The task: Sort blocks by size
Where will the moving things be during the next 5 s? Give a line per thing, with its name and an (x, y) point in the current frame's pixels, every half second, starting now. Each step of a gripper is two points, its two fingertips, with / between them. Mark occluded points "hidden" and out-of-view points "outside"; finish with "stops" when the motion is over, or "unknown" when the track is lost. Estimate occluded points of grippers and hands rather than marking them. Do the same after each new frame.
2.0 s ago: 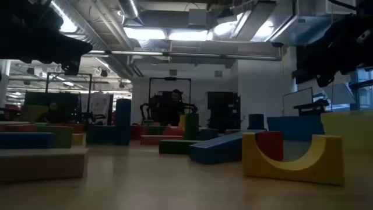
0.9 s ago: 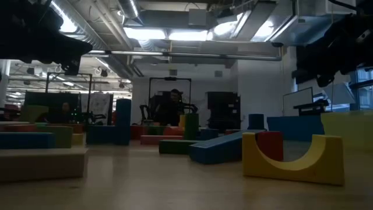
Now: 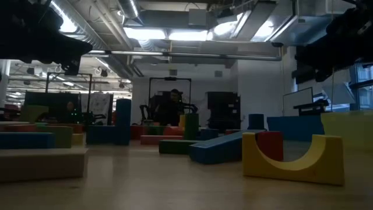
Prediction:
blue cylinder block: (256, 125) (256, 125) (256, 125) (256, 125) (256, 125) (256, 125) (256, 125) (256, 125) (254, 121) (255, 101) (276, 94)
robot's right gripper: (298, 54)/(295, 59) (295, 39)/(287, 54) (275, 46)/(269, 56) (254, 80)/(250, 83) (249, 107)/(245, 106) (253, 113)/(248, 111) (255, 123)/(250, 121) (255, 136)/(250, 132) (253, 135)/(250, 133) (253, 106)/(249, 101) (281, 100)/(277, 95)

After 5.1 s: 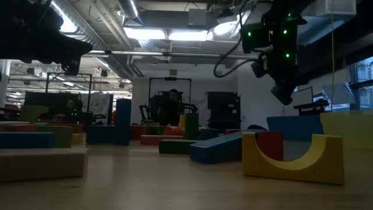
blue cylinder block: (282, 96) (290, 102) hidden hidden hidden hidden hidden hidden hidden hidden hidden
robot's left gripper: (91, 50)/(91, 50) (93, 39)/(93, 39) (97, 25)/(93, 18) (112, 48)/(108, 41) (126, 67)/(121, 63) (146, 70)/(139, 68) (141, 91)/(133, 90) (146, 87)/(140, 86) (144, 84)/(135, 80) (136, 93)/(123, 93) (133, 118)/(118, 120)
robot's right gripper: (285, 101)/(282, 97) (294, 107)/(293, 104) (291, 108)/(290, 105) (286, 108)/(285, 105) (283, 107)/(283, 105) (283, 107)/(283, 105) (281, 107)/(281, 105) stops

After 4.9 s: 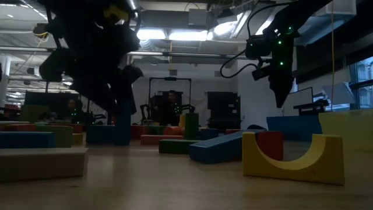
long blue block: (123, 122) (125, 121) (181, 64) hidden hidden (358, 92) hidden hidden hidden hidden hidden
robot's left gripper: (133, 114)/(118, 116) (132, 117)/(129, 118) (188, 61)/(187, 60) (278, 36)/(280, 35) (347, 61)/(352, 61) (354, 81)/(360, 81) (347, 78)/(362, 77) (298, 63)/(303, 61) (230, 69)/(231, 64) (169, 52)/(166, 46) (155, 59)/(152, 50)
robot's right gripper: (279, 107)/(279, 105) (284, 105)/(284, 102) (286, 87)/(287, 86) (283, 83)/(284, 84) (284, 84)/(284, 84) (284, 84)/(284, 84) (284, 84)/(284, 84) (279, 77)/(279, 81) (275, 61)/(272, 69) (271, 24)/(266, 38) (277, 32)/(264, 51)

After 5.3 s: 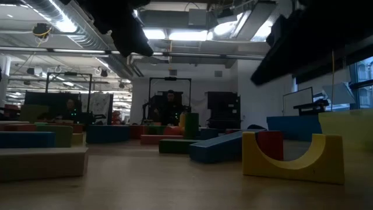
yellow arch block: (293, 159) (293, 159) (293, 159) (293, 159) (293, 159) (293, 159) (293, 159) (293, 159) (292, 157) (318, 116) (358, 57)
robot's left gripper: (151, 54)/(146, 44) (144, 49)/(137, 38) stops
robot's right gripper: (266, 76)/(255, 85) (277, 101)/(263, 112) (279, 104)/(266, 116) (281, 107)/(263, 129) (286, 118)/(266, 137) (281, 126)/(264, 139) (272, 122)/(259, 135) (258, 143)/(246, 146) (243, 165)/(239, 159) (275, 150)/(264, 151) outside

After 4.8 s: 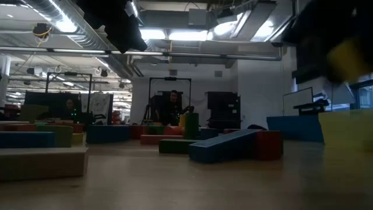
robot's left gripper: (145, 49)/(138, 38) (145, 49)/(137, 38) (145, 49)/(137, 38) (146, 50)/(140, 40) (116, 56)/(109, 48) (51, 78)/(53, 76) (48, 92)/(50, 92) (36, 94)/(38, 93) (33, 103)/(35, 103) (38, 100)/(37, 99) (33, 100)/(34, 98)
robot's right gripper: outside/(344, 82) outside outside outside outside outside outside outside outside stops

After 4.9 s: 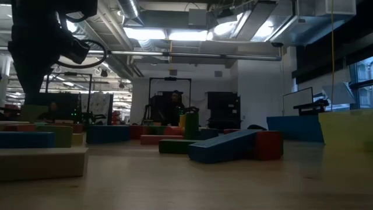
light green arch block: (34, 120) (34, 120) (35, 116) (37, 112) (112, 55) (158, 23) (160, 10) (160, 5) (162, 6) (165, 8) (163, 10)
robot's left gripper: (34, 100)/(35, 98) (36, 103)/(40, 101) (32, 120)/(35, 120) (36, 120)/(38, 119) (123, 64)/(128, 52) (160, 34)/(165, 19) (163, 24)/(167, 7) (165, 14)/outside (164, 11)/outside stops
robot's right gripper: outside outside outside outside outside/(269, 10) outside (170, 10)/(177, 3) (168, 9)/(173, 5) (167, 8)/(171, 5) (166, 6)/(168, 5) (165, 5)/(166, 4)

